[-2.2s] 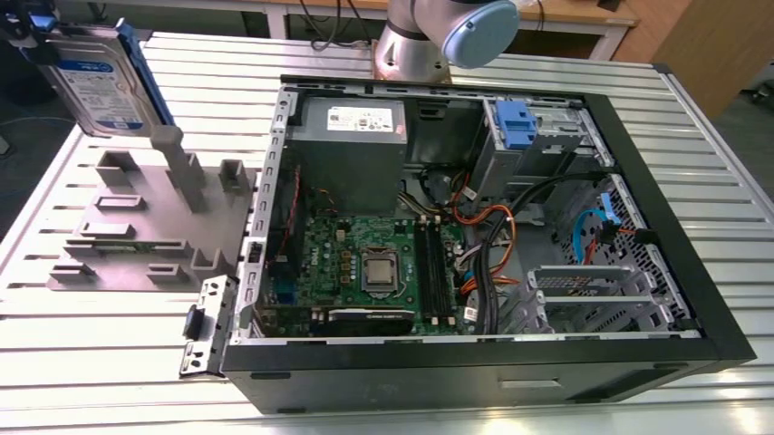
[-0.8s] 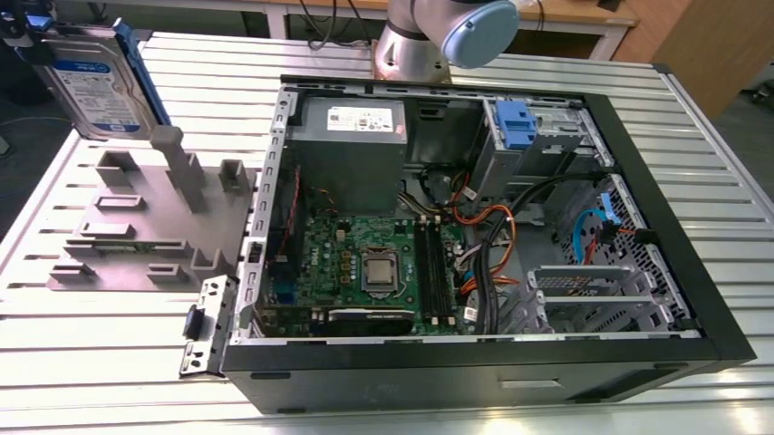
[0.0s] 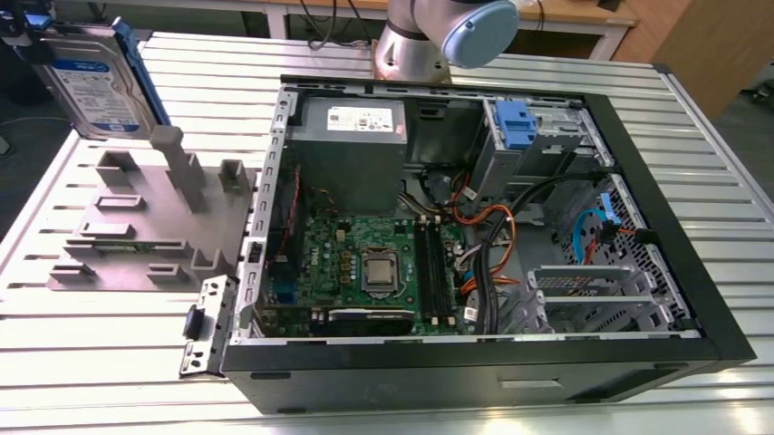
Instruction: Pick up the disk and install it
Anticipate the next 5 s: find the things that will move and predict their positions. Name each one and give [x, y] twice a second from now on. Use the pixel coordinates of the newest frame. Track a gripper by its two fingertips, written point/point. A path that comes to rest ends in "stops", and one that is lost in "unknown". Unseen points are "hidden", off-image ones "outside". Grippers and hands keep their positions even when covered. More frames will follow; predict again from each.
hard disk in blue caddy: [103, 85] [101, 83] [100, 81] [99, 79] [97, 77] [96, 75] [95, 74] [94, 71] [93, 69] stops
gripper: [58, 47]/[46, 61] [58, 46]/[45, 60] [57, 45]/[44, 59] [55, 42]/[42, 57] [53, 39]/[40, 53] [51, 36]/[38, 50] [51, 34]/[37, 48] [50, 33]/[37, 47] [48, 29]/[34, 44] [46, 26]/[32, 40] [45, 24]/[31, 38]

